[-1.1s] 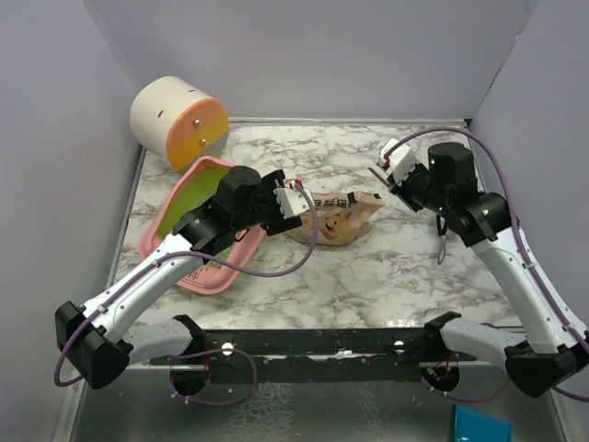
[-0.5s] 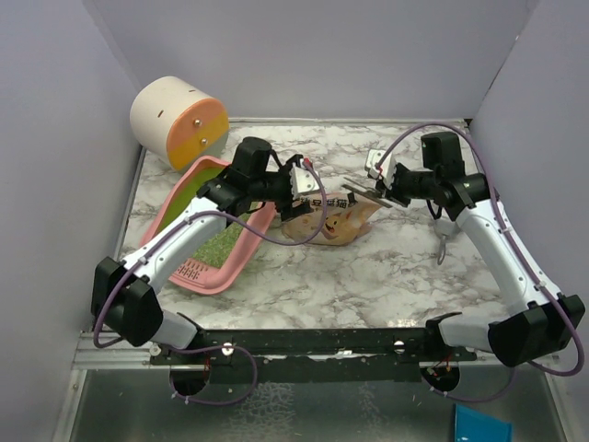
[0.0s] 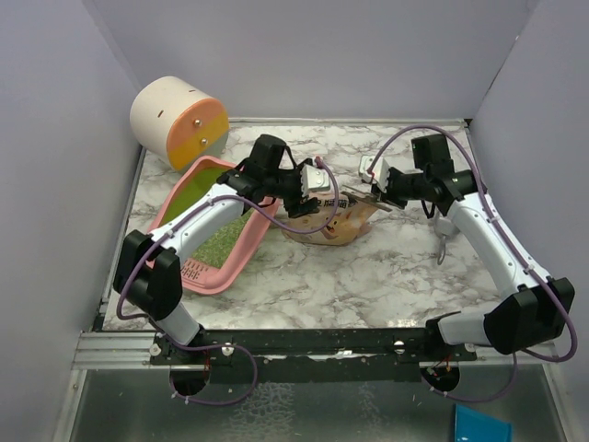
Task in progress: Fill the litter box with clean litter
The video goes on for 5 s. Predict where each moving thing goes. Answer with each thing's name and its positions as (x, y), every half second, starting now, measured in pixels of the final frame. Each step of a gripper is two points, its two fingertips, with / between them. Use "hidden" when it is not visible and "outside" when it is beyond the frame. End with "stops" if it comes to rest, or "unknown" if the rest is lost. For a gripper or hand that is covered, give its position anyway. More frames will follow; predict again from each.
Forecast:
grey bag clip: (366, 197) (356, 195) (354, 197) (355, 198) (353, 200) (349, 203) (346, 206) (344, 207) (341, 208) stops
robot's left gripper: (318, 188)/(320, 210) (324, 194)/(324, 194) (325, 193)/(325, 194) (335, 188)/(335, 202) (333, 208)/(332, 208) (334, 210)/(334, 210) (333, 210)/(333, 211) (325, 209)/(325, 213) (316, 213)/(316, 213) stops
robot's right gripper: (373, 196)/(373, 194) (377, 198)/(378, 196) (378, 196)/(379, 194) (379, 196)/(380, 194) (375, 200)/(375, 198) (370, 203)/(370, 201) (363, 205)/(363, 203) (357, 209)/(357, 207) stops

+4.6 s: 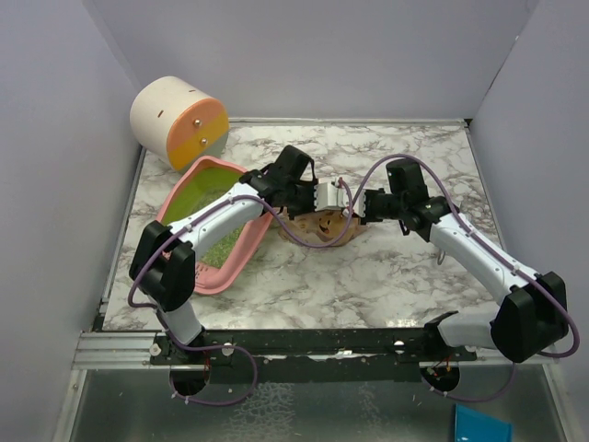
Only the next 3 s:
robot's left gripper: (316, 211)/(316, 211) (316, 209)/(317, 212) (312, 183)/(314, 189) (309, 190)/(311, 197) (309, 189)/(311, 196) (293, 158)/(301, 166) (206, 140)/(215, 137)
robot's right gripper: (350, 208)/(350, 206) (353, 207)/(353, 205) (360, 214)/(361, 212) (357, 211)/(357, 209) (348, 220)/(349, 200) (354, 161)/(382, 134) (410, 159)/(429, 167)

